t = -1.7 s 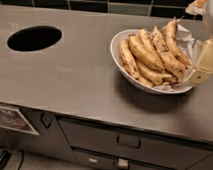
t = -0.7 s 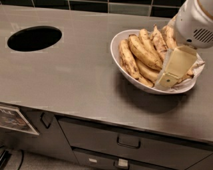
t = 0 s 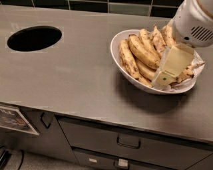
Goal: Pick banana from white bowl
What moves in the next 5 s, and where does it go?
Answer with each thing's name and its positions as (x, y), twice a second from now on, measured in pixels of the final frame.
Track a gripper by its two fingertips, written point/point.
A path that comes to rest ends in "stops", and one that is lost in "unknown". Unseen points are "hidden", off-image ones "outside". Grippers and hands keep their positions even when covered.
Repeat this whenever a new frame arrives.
robot gripper: (156, 86)/(167, 29) (145, 87)/(159, 33) (138, 83)/(154, 35) (137, 78)/(153, 36) (143, 74)/(159, 35) (145, 73)/(161, 35) (140, 74)/(156, 37) (136, 74)/(153, 40) (137, 72)/(152, 41) (138, 72)/(152, 43) (139, 70)/(152, 45)

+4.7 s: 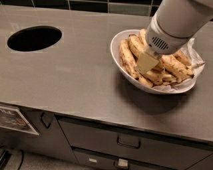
robot gripper: (138, 72)/(152, 43) (140, 69)/(152, 46) (141, 65)/(151, 49) (142, 64)/(150, 50) (140, 67)/(151, 47) (138, 70)/(151, 45) (138, 69)/(151, 44) (138, 69)/(151, 45) (139, 69)/(151, 45) (139, 70)/(151, 46) (140, 67)/(151, 46)

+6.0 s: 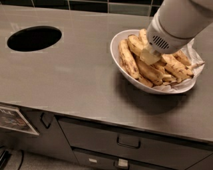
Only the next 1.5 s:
spotted yellow banana: (146, 51) (153, 40) (158, 31) (156, 28)
robot gripper: (143, 60)/(150, 48) (150, 47)/(156, 35) (156, 36)/(163, 23) (155, 31)/(161, 17)

